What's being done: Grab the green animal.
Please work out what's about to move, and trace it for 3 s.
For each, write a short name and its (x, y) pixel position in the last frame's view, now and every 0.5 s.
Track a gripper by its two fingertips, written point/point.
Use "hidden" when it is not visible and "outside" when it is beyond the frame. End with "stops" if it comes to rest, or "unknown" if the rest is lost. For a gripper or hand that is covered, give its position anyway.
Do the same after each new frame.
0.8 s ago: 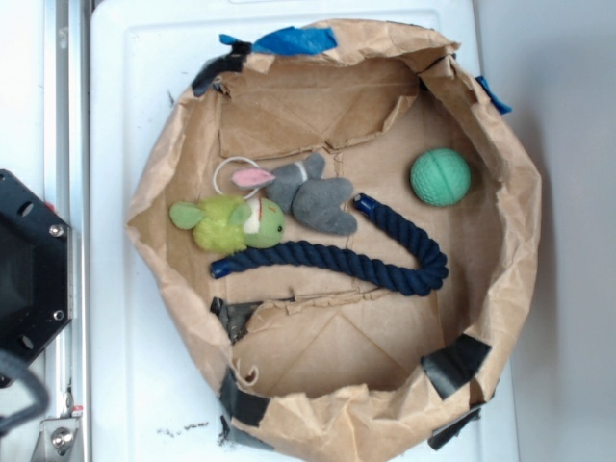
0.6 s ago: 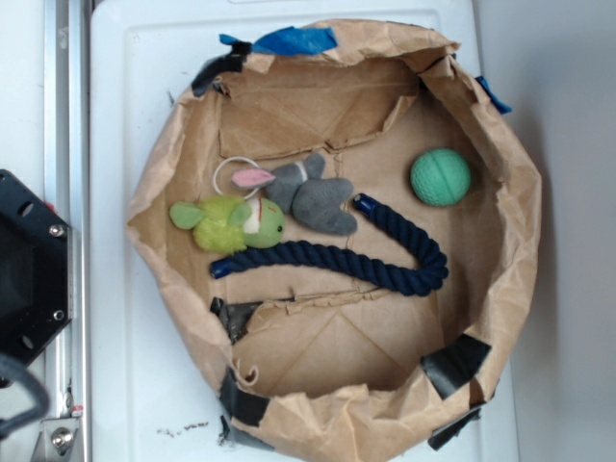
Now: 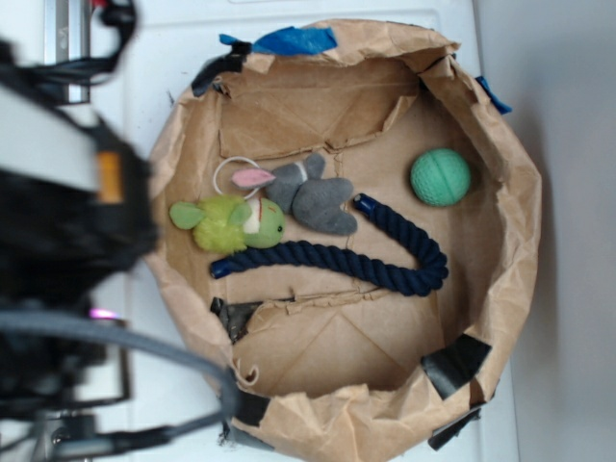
robot's right gripper: (101, 246)/(90, 404) (250, 248)/(244, 378) (270, 227)/(266, 332) (253, 226)/(244, 314) (252, 239)/(241, 319) (250, 250)/(242, 308) (261, 247)/(254, 308)

